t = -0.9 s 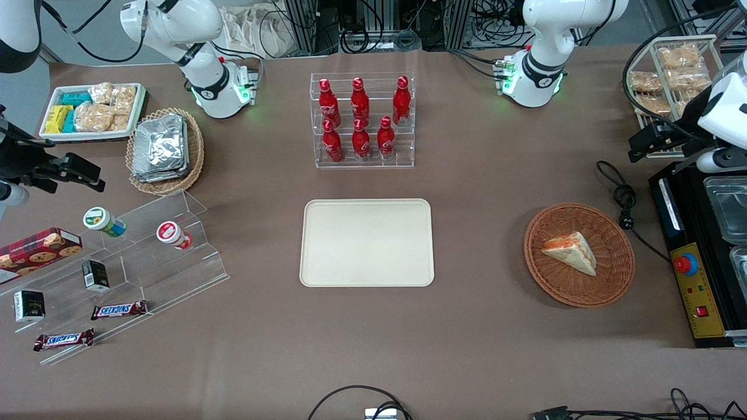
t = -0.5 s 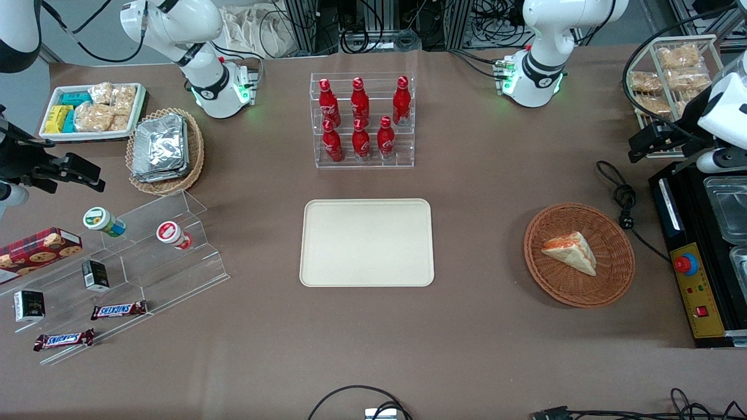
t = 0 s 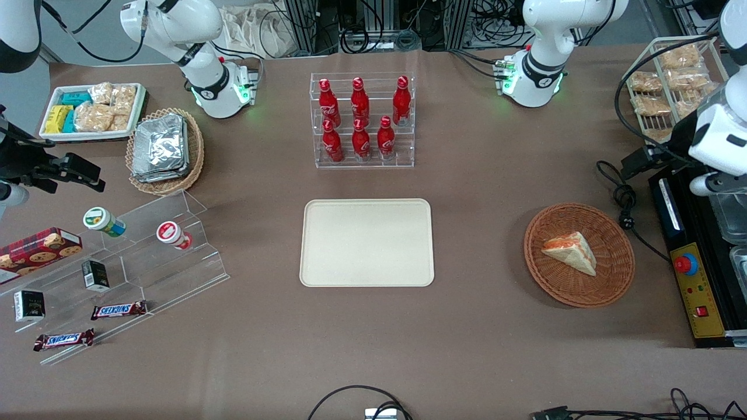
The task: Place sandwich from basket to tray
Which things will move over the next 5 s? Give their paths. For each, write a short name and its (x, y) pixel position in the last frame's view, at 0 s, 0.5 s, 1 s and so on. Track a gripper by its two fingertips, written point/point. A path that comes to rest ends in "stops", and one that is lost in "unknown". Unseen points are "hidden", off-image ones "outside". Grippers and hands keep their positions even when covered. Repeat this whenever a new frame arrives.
triangular sandwich: (572, 252) (572, 252) (572, 252) (572, 252) (572, 252) (572, 253) (578, 251) (588, 243) (537, 226) (456, 224) (420, 240)
gripper: (625, 175)/(670, 165) (608, 210)/(632, 180) (600, 239)/(616, 209) (583, 257)/(597, 229) (572, 258)/(585, 230) (565, 259)/(578, 232) (568, 248)/(574, 239) (596, 231)/(601, 227) (545, 207)/(553, 206) (445, 195)/(453, 195) (416, 222)/(422, 222)

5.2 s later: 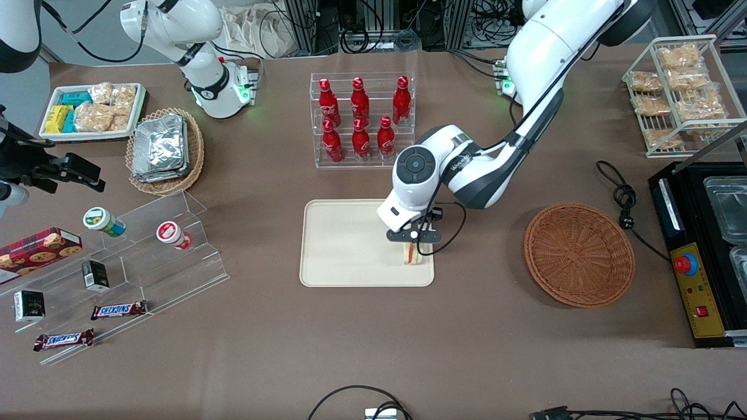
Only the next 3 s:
gripper: (412, 224)/(418, 224) (416, 233)/(422, 233) (416, 235)/(427, 236) (403, 236)/(436, 236) (443, 240)/(481, 235) (545, 216)/(587, 212) (603, 171)/(650, 169)

